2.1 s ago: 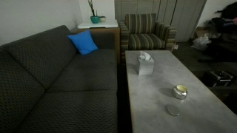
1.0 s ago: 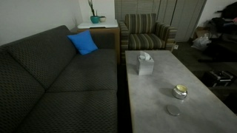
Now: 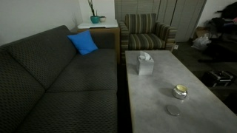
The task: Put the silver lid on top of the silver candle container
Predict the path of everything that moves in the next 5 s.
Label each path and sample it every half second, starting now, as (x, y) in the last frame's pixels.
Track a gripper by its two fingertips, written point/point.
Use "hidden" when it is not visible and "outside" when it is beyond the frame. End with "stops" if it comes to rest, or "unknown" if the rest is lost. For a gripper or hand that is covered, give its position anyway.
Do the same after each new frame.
gripper: outside outside outside outside outside/(234, 0) (225, 33)/(205, 31) (218, 59)/(199, 59) (213, 59)/(193, 60) (198, 84)/(181, 84) (194, 93)/(178, 93) (185, 96)/(168, 97)

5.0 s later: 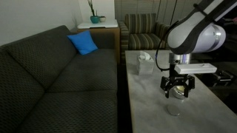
round silver lid: (173, 110) (173, 110) (173, 110) (173, 110) (175, 110) (178, 111) (179, 111) (178, 111) (178, 110) (178, 109) (181, 106)
gripper: (185, 96)/(168, 97) (183, 103)/(167, 104) (183, 106)/(167, 107) (184, 109)/(168, 110) (187, 112)/(171, 113) (186, 113)/(174, 114) (184, 113)/(174, 114) (183, 112)/(173, 114) (183, 111)/(172, 114) (183, 111)/(172, 114) (185, 107)/(174, 109)

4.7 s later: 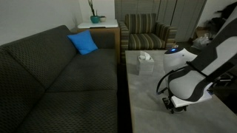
round silver lid: (178, 109) (183, 105) (188, 104) (195, 94) (200, 88) (200, 88) (205, 84) (193, 82) (189, 82) (186, 85) (183, 88)
gripper: (183, 109)/(172, 112) (187, 104)/(177, 107) (192, 104)/(181, 107) (204, 96)/(191, 97) (205, 89)/(192, 90) (205, 90)/(192, 91) (212, 84)/(200, 87) (197, 82)/(187, 83) (194, 84)/(184, 85) (190, 88)/(180, 88) (188, 91)/(178, 90)

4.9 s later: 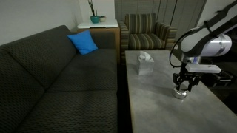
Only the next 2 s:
gripper: (188, 91)/(178, 90) (188, 90)/(178, 90) (191, 90)/(176, 89) (194, 94)/(177, 93) (204, 93)/(184, 91)

